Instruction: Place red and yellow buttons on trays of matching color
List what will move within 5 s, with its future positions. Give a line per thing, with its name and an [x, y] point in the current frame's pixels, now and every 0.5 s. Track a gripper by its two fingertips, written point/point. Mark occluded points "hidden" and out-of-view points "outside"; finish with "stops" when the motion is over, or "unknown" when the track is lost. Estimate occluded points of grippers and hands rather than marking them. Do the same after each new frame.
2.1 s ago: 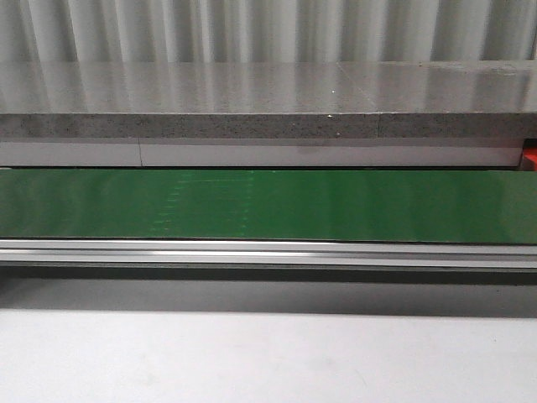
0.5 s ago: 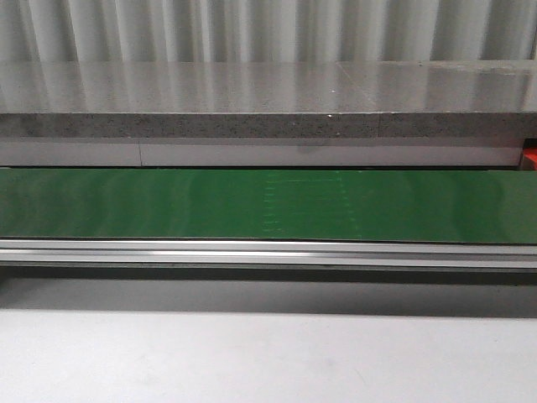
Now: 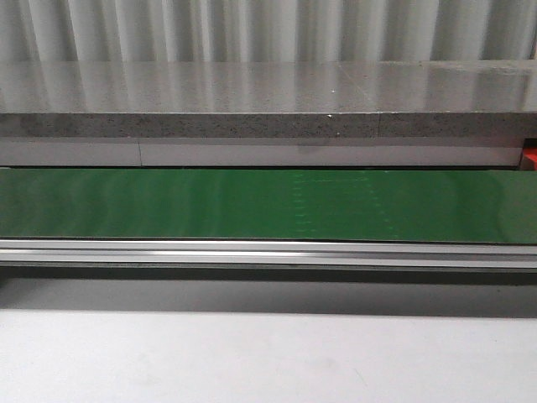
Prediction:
red mushroom push button: hidden hidden hidden hidden hidden hidden hidden hidden [2, 171] [19, 167] [51, 167]

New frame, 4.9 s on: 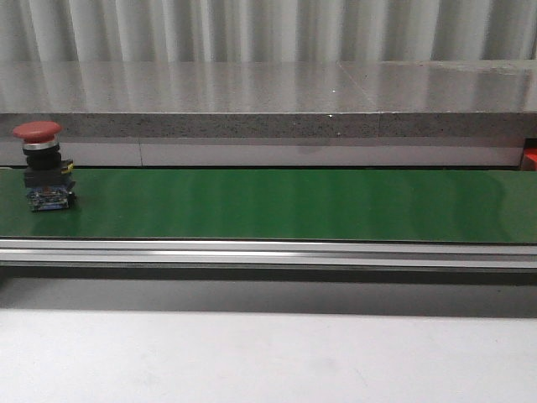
red mushroom push button: [45, 167] [76, 167] [110, 167] [138, 167] [170, 167] [203, 167] [235, 167] [267, 167] [299, 167] [330, 167] [362, 168]
yellow mushroom push button: hidden hidden hidden hidden hidden hidden hidden [0, 170] [8, 168] [34, 167] [63, 167]
robot's right gripper: outside outside outside outside outside outside outside outside outside outside [445, 115]/[507, 111]

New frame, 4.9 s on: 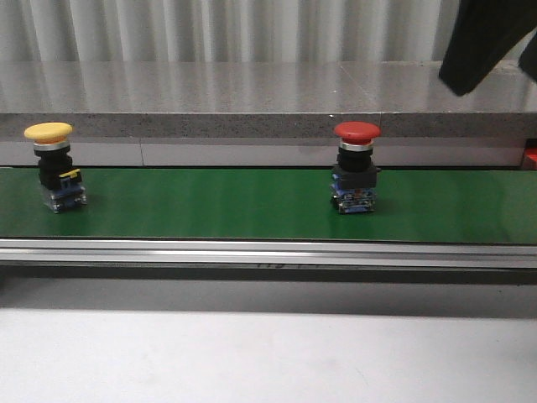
red mushroom push button: [356, 168] [388, 168] [409, 139] [421, 122] hidden hidden hidden hidden hidden hidden hidden
yellow mushroom push button: [57, 167] [87, 167] [118, 168] [150, 168] [182, 168] [214, 168] [246, 169] [277, 169] [307, 169] [340, 169] [374, 169]
robot's right gripper: [465, 91]/[528, 87] [397, 155]/[454, 149] [401, 189]/[434, 185] [477, 96]/[512, 96] outside outside outside outside outside outside outside

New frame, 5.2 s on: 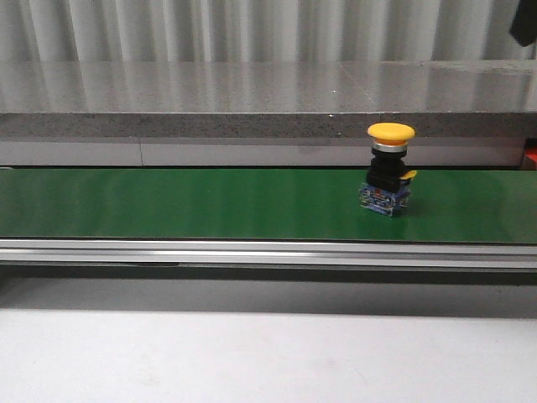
yellow mushroom push button: [388, 170] [422, 170] [445, 160] [497, 109] hidden hidden hidden hidden hidden hidden hidden
robot's right gripper: [535, 38]/outside [448, 136]/[510, 137] [440, 194]/[472, 189] [471, 140]/[504, 137] outside outside stops

